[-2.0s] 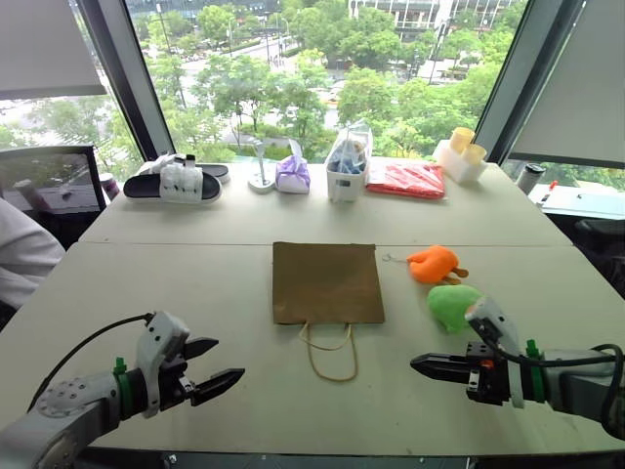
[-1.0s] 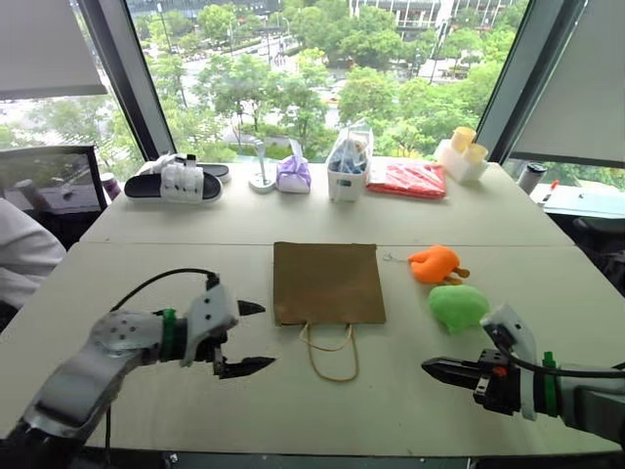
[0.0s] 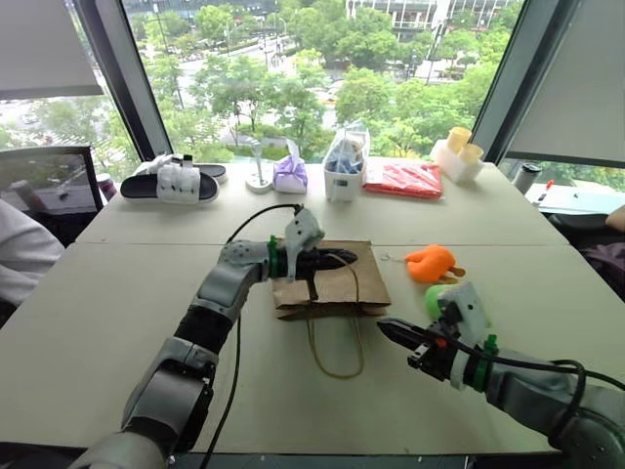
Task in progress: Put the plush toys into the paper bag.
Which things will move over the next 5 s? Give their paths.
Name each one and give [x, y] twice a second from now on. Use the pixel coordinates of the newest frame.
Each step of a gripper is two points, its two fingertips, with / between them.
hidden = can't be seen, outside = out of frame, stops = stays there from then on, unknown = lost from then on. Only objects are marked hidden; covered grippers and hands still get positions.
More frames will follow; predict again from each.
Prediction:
brown paper bag: [329, 280] [338, 278] [334, 276] [334, 276] [331, 274] [327, 269] [332, 266] [334, 268] stops
green plush toy: [457, 307] [452, 305] [447, 303] [445, 301] [443, 300] [440, 300] [442, 300] [443, 301] [441, 300] [439, 296] [403, 282]
orange plush toy: [433, 264] [427, 262] [423, 261] stops
left gripper: [356, 255]/[357, 258] [366, 232]/[366, 234] [360, 231]/[360, 234] [364, 236]/[364, 239] [367, 218]/[367, 221] [380, 196]/[380, 199] [383, 208]/[384, 211] [368, 209]/[368, 212] [375, 209]/[375, 212] [375, 209]/[375, 212] [375, 202]/[376, 204]
right gripper: [379, 320]/[377, 323] [352, 304]/[350, 307] [347, 305]/[345, 308] [339, 294]/[337, 297] [325, 290]/[323, 293] [325, 291]/[321, 295] [330, 288]/[327, 292] [378, 280]/[366, 282] [455, 274]/[427, 277] [432, 277]/[422, 286] [399, 271]/[392, 276]

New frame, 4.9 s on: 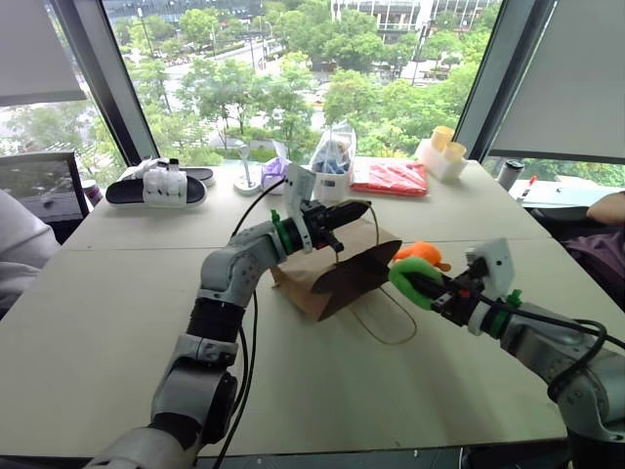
green plush toy: [416, 282] [362, 280] [347, 277] [341, 273] [341, 271] [341, 271] [341, 271] [341, 271] [341, 271] [339, 273] [336, 264]
orange plush toy: [420, 260] [420, 260] [423, 261] [421, 260] [420, 261] [434, 257] [467, 246] [407, 272] [378, 276] [357, 269] [353, 265]
left gripper: [370, 201]/[371, 204] [389, 200]/[389, 203] [378, 191]/[378, 194] [366, 188]/[367, 191] [362, 188]/[363, 191] [358, 187]/[359, 190] [360, 185]/[361, 188] [367, 184]/[368, 186] [369, 183]/[370, 186] [367, 182]/[368, 185] [348, 162]/[349, 165]
right gripper: [412, 271]/[404, 276] [360, 271]/[351, 277] [352, 264]/[337, 273] [420, 233]/[390, 239] [442, 235]/[414, 240] [431, 247]/[422, 253] [463, 235]/[457, 244] [404, 259]/[397, 262] [378, 264]/[370, 267] [363, 251]/[351, 254] [391, 234]/[359, 237]

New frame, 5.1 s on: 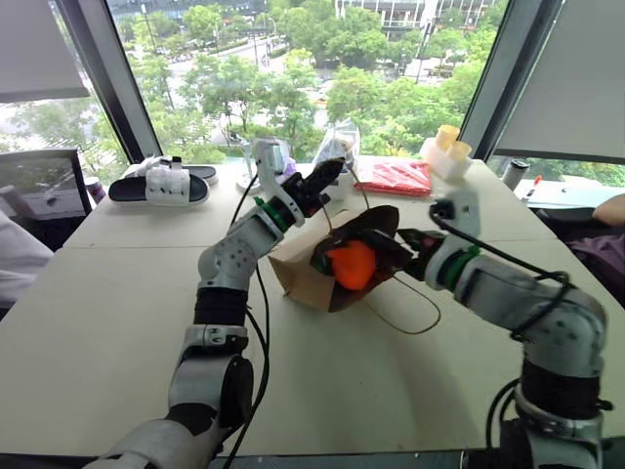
brown paper bag: [339, 260] [338, 262] [339, 264] [378, 261] [366, 267] [359, 271] [363, 271] [365, 273] [365, 273] [370, 274] [391, 269]
orange plush toy: [353, 265] [349, 267] [353, 271] [369, 250] [358, 255] [353, 258] [357, 258] [359, 259] [361, 259] [369, 259] [404, 253]
left gripper: [344, 158]/[346, 161] [347, 159]/[349, 162] [348, 161]/[350, 164] [335, 160]/[337, 163] [322, 171]/[323, 173] [306, 186]/[308, 188] [273, 243]/[291, 256] [316, 263]/[338, 288] [330, 258]/[350, 287] [342, 270]/[346, 274] [350, 259]/[353, 264]
right gripper: [396, 231]/[360, 234] [430, 288]/[423, 290] [413, 317]/[410, 319] [456, 201]/[452, 203] [446, 236]/[441, 238] [428, 288]/[423, 290] [360, 288]/[356, 290] [349, 284]/[346, 286] [346, 284]/[343, 287] [347, 311]/[344, 314] [371, 365]/[368, 367]

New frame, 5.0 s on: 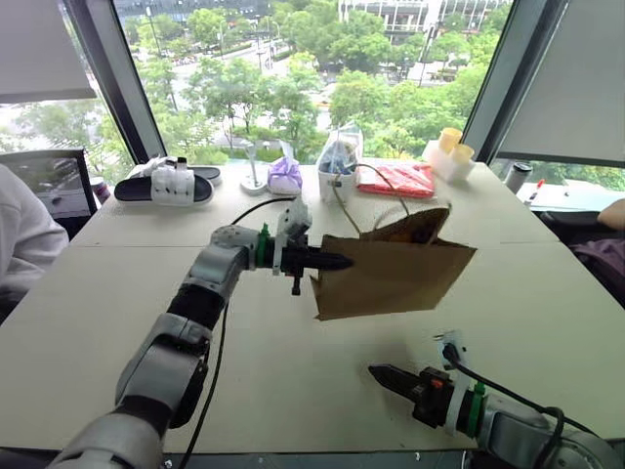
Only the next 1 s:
brown paper bag: [391, 269] [385, 279] [368, 276]
orange plush toy: [404, 253] [393, 264] [375, 261]
left gripper: [350, 259]/[353, 264] [340, 253]/[355, 282] [280, 244]/[294, 260]
right gripper: [371, 365]/[368, 367] [378, 371]/[374, 373] [397, 336]/[394, 339]

